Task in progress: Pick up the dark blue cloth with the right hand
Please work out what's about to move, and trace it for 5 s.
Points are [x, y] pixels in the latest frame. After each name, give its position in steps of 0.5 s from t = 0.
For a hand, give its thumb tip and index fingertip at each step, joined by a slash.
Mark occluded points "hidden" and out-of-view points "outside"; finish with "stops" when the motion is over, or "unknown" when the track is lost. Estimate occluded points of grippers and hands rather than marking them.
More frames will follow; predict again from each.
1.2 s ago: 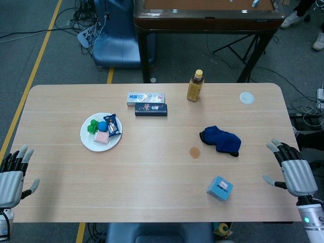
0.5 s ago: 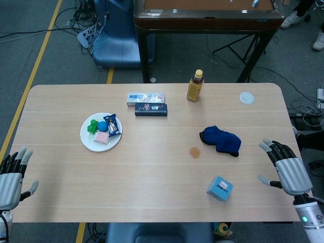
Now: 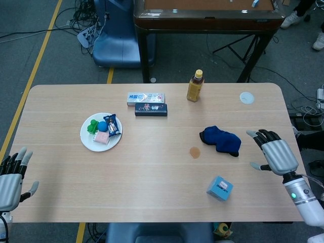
dark blue cloth: [221, 140] [221, 140] [221, 140] [221, 140] [212, 146] [202, 153] [200, 153] [200, 149] [192, 158] [195, 158] [208, 142]
left robot hand: [37, 182]/[31, 152] [33, 184]/[26, 153] [33, 184]/[27, 154] [32, 185]/[25, 154] [33, 185]/[25, 155] [31, 187]/[23, 156] [30, 188]/[22, 158] [30, 189]/[23, 158] [31, 189]/[24, 158] [33, 189]/[26, 158] [34, 189]/[27, 158]
right robot hand: [251, 164]/[247, 132] [236, 151]/[231, 123] [229, 148]/[224, 124] [223, 148]/[220, 131] [211, 149]/[209, 135] [200, 155]/[197, 143] [198, 156]/[194, 143] [199, 152]/[194, 140] [191, 162]/[186, 150] [195, 161]/[189, 149] [208, 143]/[205, 131]

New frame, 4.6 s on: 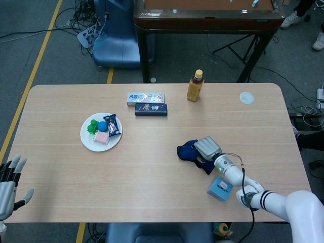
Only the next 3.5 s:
dark blue cloth: [197, 155] [211, 139] [194, 142] [172, 161] [162, 176] [161, 179] stops
left robot hand: [33, 189]/[26, 158] [34, 188]/[27, 158] [33, 189]/[26, 158] [32, 190]/[24, 159] [31, 190]/[23, 160] [32, 189]/[25, 158] [35, 187]/[29, 156] [38, 185]/[33, 155]
right robot hand: [197, 158]/[192, 146] [211, 139]/[209, 127] [195, 143]/[193, 129] [174, 162]/[169, 147] [168, 174]/[155, 152] [196, 166]/[184, 135] [237, 163]/[234, 130] [261, 167]/[263, 133]

